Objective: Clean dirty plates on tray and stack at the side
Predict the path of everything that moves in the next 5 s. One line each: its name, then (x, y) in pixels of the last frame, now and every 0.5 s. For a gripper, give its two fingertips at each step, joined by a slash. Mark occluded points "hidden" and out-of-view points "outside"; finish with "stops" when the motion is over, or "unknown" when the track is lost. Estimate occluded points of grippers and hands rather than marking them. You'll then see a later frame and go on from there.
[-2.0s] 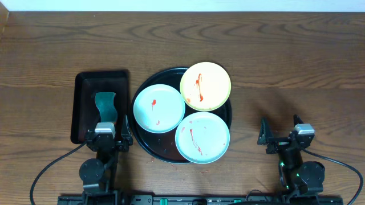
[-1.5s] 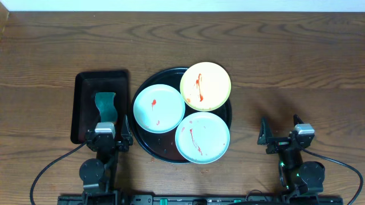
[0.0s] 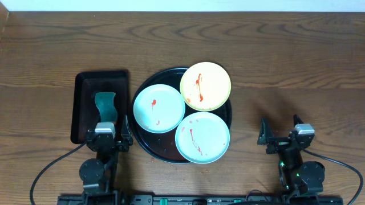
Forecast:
robot's left gripper: (101, 116)/(125, 116) (101, 116)/(125, 116) (101, 116)/(125, 116) (101, 116)/(125, 116) (97, 114)/(122, 114) (93, 105)/(119, 104) (98, 103)/(122, 103) (93, 101)/(118, 98) (84, 91)/(109, 88) stops
robot's right gripper: (263, 117)/(293, 116) (263, 117)/(293, 116) (263, 117)/(293, 116) (263, 117)/(293, 116) (262, 115)/(292, 113) (259, 95)/(289, 94) (246, 95)/(268, 94) (223, 88)/(241, 87) (183, 95)/(195, 95) (181, 106)/(188, 106) (182, 106)/(183, 106)

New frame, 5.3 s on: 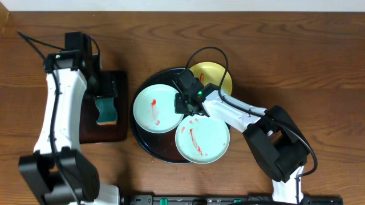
green sponge: (106, 108) (106, 108) (107, 108) (109, 108) (112, 108) (112, 108) (112, 109) (122, 107) (138, 104) (148, 112) (157, 111)
robot's left gripper: (90, 96)/(112, 93) (98, 107)/(112, 105) (106, 109)/(110, 109) (108, 103)/(109, 102) (134, 101)/(135, 101) (99, 102)/(115, 99) (105, 111)/(120, 109) (109, 104)/(111, 104) (139, 105)/(140, 105) (148, 115)/(150, 114) (161, 113)/(163, 113)

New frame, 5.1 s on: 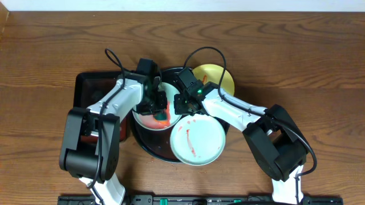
green sponge: (159, 111) (152, 114) (160, 109) (143, 99) (126, 89) (111, 82) (106, 83) stops
light blue plate: (157, 106) (155, 111) (155, 112) (155, 111) (156, 111) (157, 110) (160, 96) (163, 88) (165, 99) (185, 95) (228, 93)
yellow plate: (209, 88) (203, 85) stops
robot's left gripper: (159, 110)/(160, 110) (153, 117)/(154, 117) (161, 110)/(162, 110) (153, 117)/(154, 117) (145, 89)/(146, 88) (110, 80)/(111, 79) (106, 81)/(108, 80) stops
robot's right gripper: (182, 108)/(182, 108) (180, 109)/(180, 109) (180, 109)/(180, 109) (180, 109)/(180, 109) (180, 109)/(180, 109) (180, 100)/(180, 100) (181, 88)/(181, 88) (177, 83)/(177, 83) (182, 91)/(182, 91) (202, 82)/(202, 82) (278, 82)/(278, 82)

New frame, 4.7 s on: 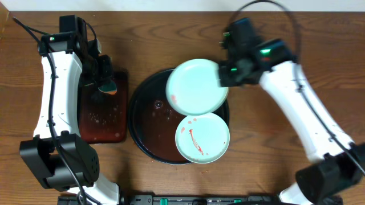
light blue plate: (197, 87) (249, 97) (259, 104) (259, 108) stops
light blue plate: (202, 137) (202, 137) (202, 137) (202, 137) (202, 137) (202, 137) (202, 137) (202, 137) (202, 137) (202, 137) (192, 134)
robot's right gripper: (228, 78)/(228, 78) (288, 97)/(288, 97) (286, 110)/(286, 110) (280, 114)/(286, 116) (266, 116)/(273, 119) (253, 122)/(260, 124) (235, 123)/(243, 125) (213, 131)/(222, 131) (221, 125)/(232, 125) (224, 140)/(232, 141) (215, 135)/(215, 135)

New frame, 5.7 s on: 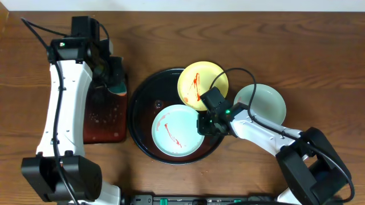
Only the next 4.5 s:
green sponge: (116, 83) (142, 104) (164, 124) (170, 129) (169, 127) (171, 136) (168, 133) (163, 129) (176, 128) (160, 104)
yellow plate: (203, 85) (203, 85) (203, 85) (203, 85) (203, 83) (198, 82) (195, 81) (192, 80) stops
robot's left gripper: (116, 81)/(118, 81) (136, 103)/(138, 102) (163, 125)/(164, 125) (178, 139)/(179, 139) (160, 123)/(161, 123) (168, 138)/(169, 138) (174, 120)/(175, 120) (159, 131)/(161, 131) (181, 135)/(182, 135) (149, 97)/(150, 97)

